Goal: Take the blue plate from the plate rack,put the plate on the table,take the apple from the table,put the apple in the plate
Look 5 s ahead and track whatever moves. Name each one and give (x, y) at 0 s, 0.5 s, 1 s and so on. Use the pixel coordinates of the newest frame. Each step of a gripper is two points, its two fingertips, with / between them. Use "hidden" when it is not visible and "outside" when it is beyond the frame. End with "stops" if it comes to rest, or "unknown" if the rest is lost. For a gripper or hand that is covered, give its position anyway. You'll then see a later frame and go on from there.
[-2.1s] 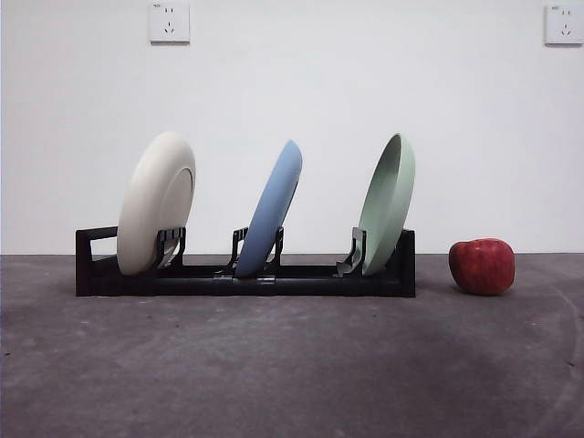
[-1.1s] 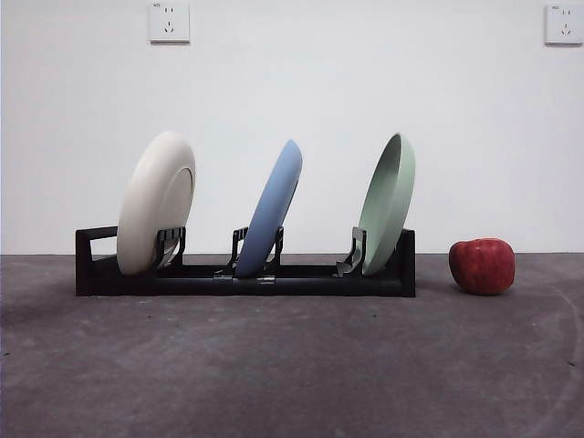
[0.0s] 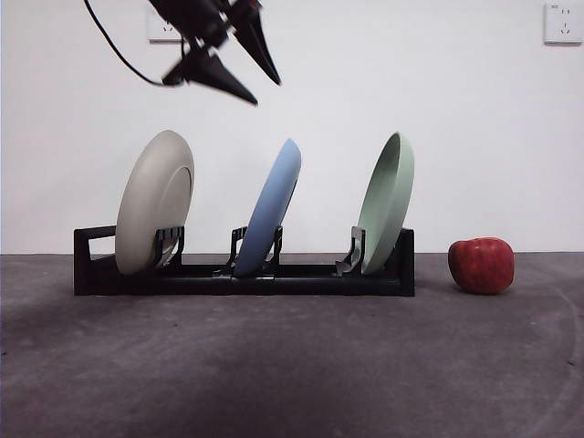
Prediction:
blue plate: (269, 208) (269, 208) (269, 208) (268, 207) (265, 173) (289, 56) (280, 76) (190, 209) (214, 338) (220, 360) (220, 360)
left gripper: (257, 104)/(280, 85) (278, 136)/(316, 108) (276, 168)/(313, 147) (285, 161)/(304, 160) (285, 113)/(295, 118) (288, 6)/(297, 12) outside (272, 185)/(280, 201) (282, 365)/(289, 386) (284, 378)/(299, 409) (280, 144)/(327, 152)

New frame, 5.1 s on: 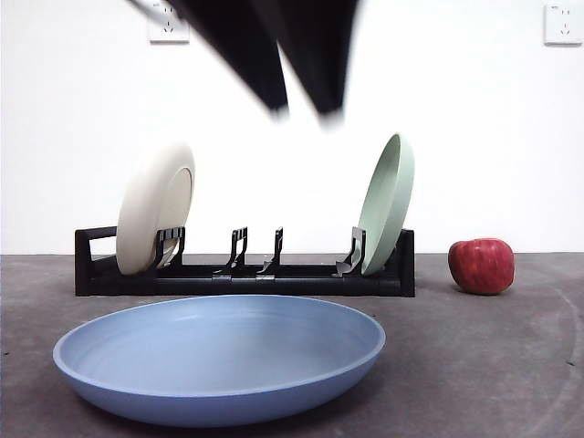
red apple: (482, 266) (482, 266) (482, 266) (481, 266) (458, 262) (454, 261) (461, 263) (460, 263) (504, 209) (433, 150) (282, 151)
right gripper: outside (497, 130)/(580, 168) (462, 214)/(538, 225) (453, 255)/(518, 261) (488, 230)/(516, 232) (491, 191)/(514, 194) (449, 215)/(501, 217) (432, 249)/(490, 250) (468, 202)/(538, 196) (387, 136)/(477, 142) (231, 133)/(332, 156)

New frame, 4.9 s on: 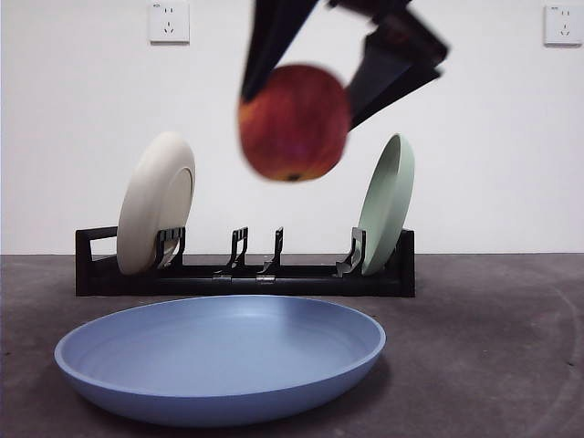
red apple: (295, 122) (233, 260) (228, 306) (226, 308) (231, 310) (226, 310) stops
right gripper: (244, 102)/(345, 130) (184, 250)/(282, 253) (177, 299)/(275, 289) (174, 291)/(275, 281) (197, 94)/(323, 139) outside outside outside outside outside outside

